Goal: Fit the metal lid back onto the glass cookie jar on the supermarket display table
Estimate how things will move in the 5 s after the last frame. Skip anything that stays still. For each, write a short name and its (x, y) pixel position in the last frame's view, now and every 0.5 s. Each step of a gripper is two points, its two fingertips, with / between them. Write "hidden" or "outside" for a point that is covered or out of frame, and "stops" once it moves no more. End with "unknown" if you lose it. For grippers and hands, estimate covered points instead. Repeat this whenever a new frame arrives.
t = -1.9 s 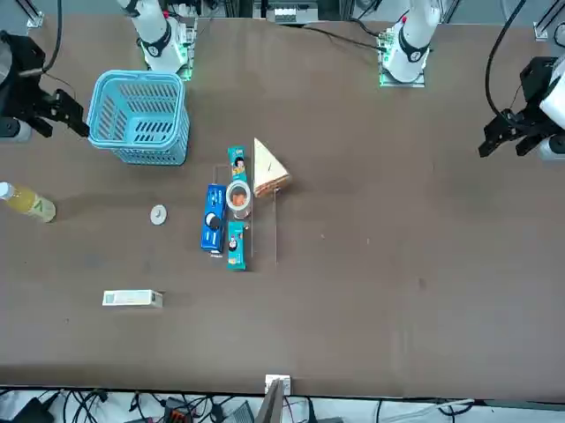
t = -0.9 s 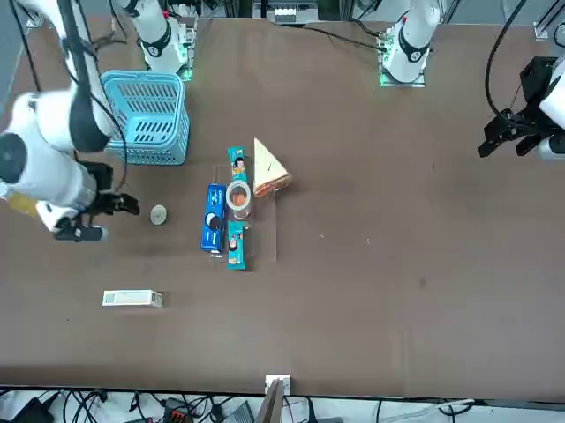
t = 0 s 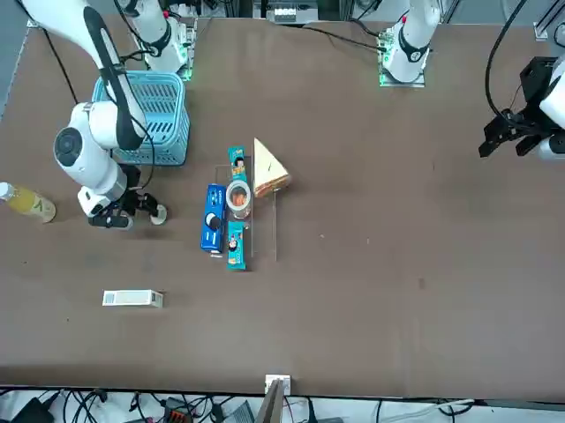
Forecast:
round metal lid: (158, 214) (158, 214) (158, 214) (158, 214) (157, 216) (156, 219) (164, 217) (197, 209) (230, 200) (238, 198) (238, 197)
left gripper: (159, 214)/(135, 214) (163, 214)/(141, 214) (167, 213)/(146, 213) (167, 214)/(150, 214) (163, 216)/(154, 216) (161, 219)/(151, 218) (171, 216)/(161, 216) (203, 207)/(195, 208) (236, 198)/(228, 200) (245, 196)/(237, 198) (245, 197)/(237, 198)

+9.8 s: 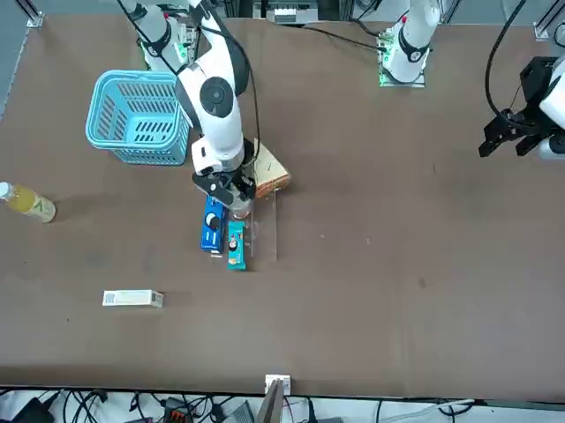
left gripper: (252, 196)/(230, 200) (251, 198)/(227, 203) (238, 204)/(213, 202) (189, 189)/(155, 186) (141, 159)/(105, 152) (113, 128)/(76, 125) (98, 118)/(60, 118) (99, 109)/(60, 110) (96, 113)/(57, 115) (92, 122)/(54, 124) (88, 130)/(50, 133)

